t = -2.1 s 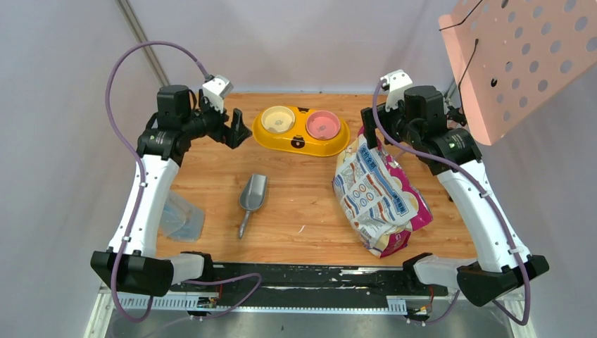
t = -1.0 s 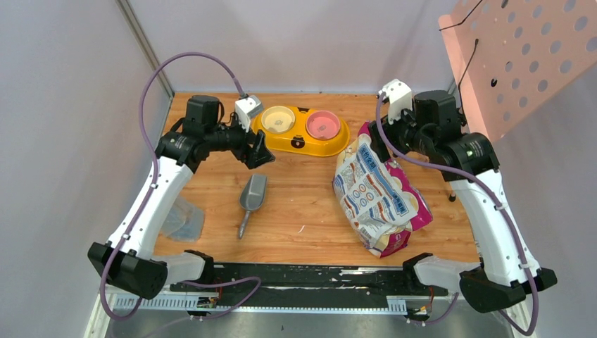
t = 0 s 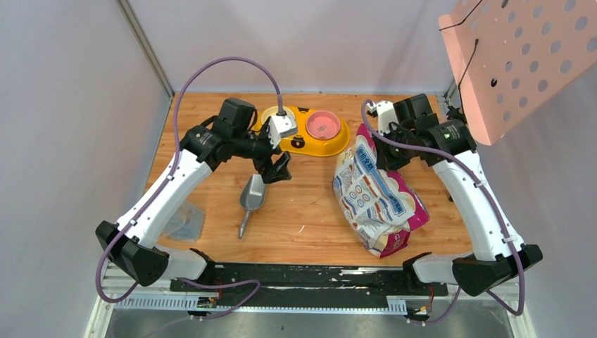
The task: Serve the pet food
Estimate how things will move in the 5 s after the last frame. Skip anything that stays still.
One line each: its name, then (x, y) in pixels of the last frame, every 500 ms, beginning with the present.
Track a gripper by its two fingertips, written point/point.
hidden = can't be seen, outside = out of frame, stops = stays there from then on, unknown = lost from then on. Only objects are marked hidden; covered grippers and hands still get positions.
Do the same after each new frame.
pink and white pet food bag: (378, 194) (370, 186) (357, 174) stops
robot's left gripper: (282, 154)/(291, 177) (276, 150)/(285, 175) (276, 153)/(286, 177) (297, 126)/(308, 143) (328, 115)/(339, 127) (336, 143)/(341, 162) (336, 148)/(338, 170) stops
robot's right gripper: (377, 166)/(378, 166) (366, 152)/(367, 151) (344, 140)/(357, 138) (374, 124)/(385, 123) (372, 139)/(379, 136) (368, 140)/(373, 138) (368, 142)/(370, 141) (368, 142)/(370, 141) (369, 138)/(372, 137) (376, 144)/(380, 143) (379, 153)/(382, 152)

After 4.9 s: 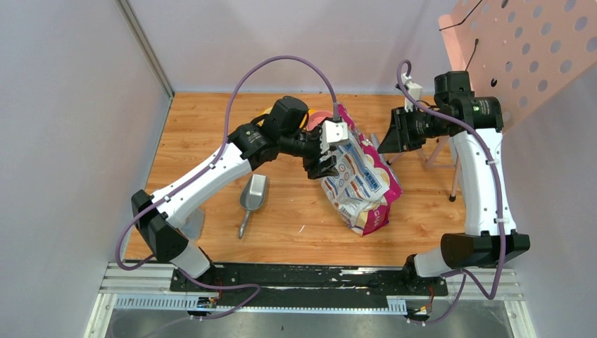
robot's left gripper: (337, 152)/(339, 174) (337, 152)/(339, 175) (338, 153)/(340, 175) (338, 153)/(340, 176) (338, 152)/(340, 176) (338, 153)/(340, 176) (338, 153)/(340, 176) (341, 150)/(343, 174) (351, 153)/(345, 176) (356, 159)/(348, 175) (359, 170)/(353, 180)
robot's right gripper: (379, 151)/(382, 150) (379, 154)/(383, 153) (380, 157)/(384, 157) (381, 161)/(385, 160) (376, 163)/(380, 161) (381, 157)/(385, 156) (372, 159)/(376, 158) (362, 159)/(366, 158) (352, 164)/(353, 164) stops

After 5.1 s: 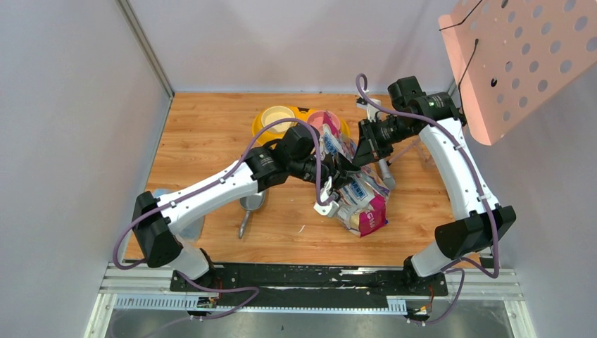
robot's left gripper: (360, 173)/(354, 181) (358, 172)/(358, 172) (354, 162)/(354, 162) (331, 157)/(328, 168) (322, 108)/(339, 128) (327, 130)/(340, 135) (333, 131)/(343, 133) (332, 130)/(332, 130) (321, 108)/(321, 108) (325, 124)/(343, 132) (339, 155)/(347, 157)
robot's right gripper: (352, 166)/(352, 166) (353, 165)/(354, 165) (369, 148)/(369, 148) (378, 138)/(380, 137) (359, 134)/(370, 130) (360, 136)/(368, 132) (362, 136)/(369, 133) (376, 127)/(377, 127) (390, 133)/(391, 133) (391, 139)/(392, 139) (389, 138)/(389, 138)

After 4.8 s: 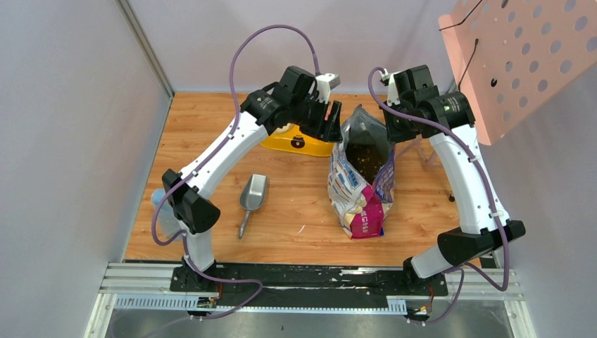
grey metal scoop: (252, 199) (252, 199) (252, 199) (252, 199) (252, 199) (252, 199) (252, 199) (252, 199) (252, 199) (252, 199) (260, 180)
robot's left gripper: (328, 134)/(343, 140) (344, 157)/(344, 157) (325, 151)/(325, 151) (328, 103)/(348, 119) (344, 128)/(348, 131) (334, 120)/(342, 126) (281, 103)/(306, 116) (243, 168)/(266, 179) (232, 179)/(248, 180) (241, 191)/(247, 192) (248, 196)/(248, 196)
robot's right gripper: (390, 138)/(391, 138) (389, 137)/(389, 137) (398, 136)/(399, 135) (389, 140)/(389, 139) (389, 139)/(390, 138) (390, 137)/(390, 137) (363, 122)/(391, 111) (358, 106)/(386, 89) (355, 113)/(378, 97) (359, 123)/(383, 107) (358, 127)/(380, 111)

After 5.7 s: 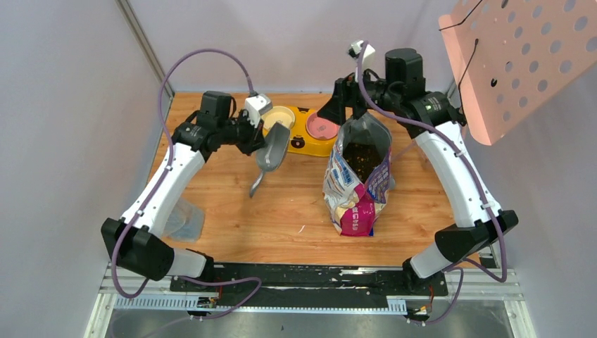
grey metal scoop: (271, 153) (277, 146) (278, 148) (277, 148) (278, 147) (288, 146) (289, 146) (290, 152) (292, 160) (292, 162) (294, 153)
robot's left gripper: (268, 146)/(268, 146) (277, 134)/(277, 134) (277, 135)/(277, 135) (277, 133)/(277, 133) (258, 114)/(275, 135) (264, 141)/(273, 158) (270, 162)/(273, 169) (270, 169)/(270, 169) (272, 176)/(272, 176) (273, 177)/(273, 177) (263, 139)/(274, 149)
robot's right gripper: (318, 114)/(332, 103) (294, 128)/(306, 117) (292, 135)/(301, 126) (293, 136)/(297, 132) (297, 134)/(297, 134) (308, 131)/(308, 131) (308, 133)/(309, 133) (307, 140)/(313, 130) (304, 155)/(304, 137) (295, 153)/(295, 148) (306, 134)/(307, 131)

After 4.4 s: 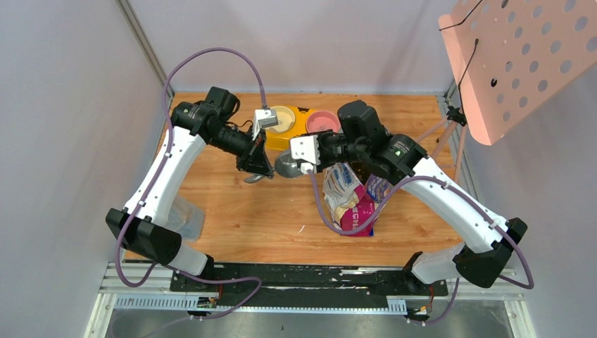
grey metal scoop: (292, 163) (293, 158) (300, 133) (298, 126) (297, 127) (296, 127) (298, 128) (307, 129) (323, 130) (339, 131) (346, 132)
robot's left gripper: (274, 175)/(274, 175) (270, 153)/(277, 165) (271, 122)/(277, 118) (274, 119)/(274, 115) (272, 119)/(272, 116) (272, 118)/(272, 116) (270, 124)/(271, 123) (290, 100)/(291, 102) (323, 107)/(327, 110) (333, 115)/(337, 117) (331, 118)/(335, 121)
robot's right gripper: (297, 157)/(296, 146) (300, 142)/(300, 139) (308, 127)/(310, 125) (307, 122)/(309, 121) (304, 122)/(306, 120) (304, 123)/(306, 121) (326, 120)/(342, 109) (372, 123)/(397, 111) (382, 134)/(398, 129) (382, 134)/(386, 133) (363, 129)/(364, 129)

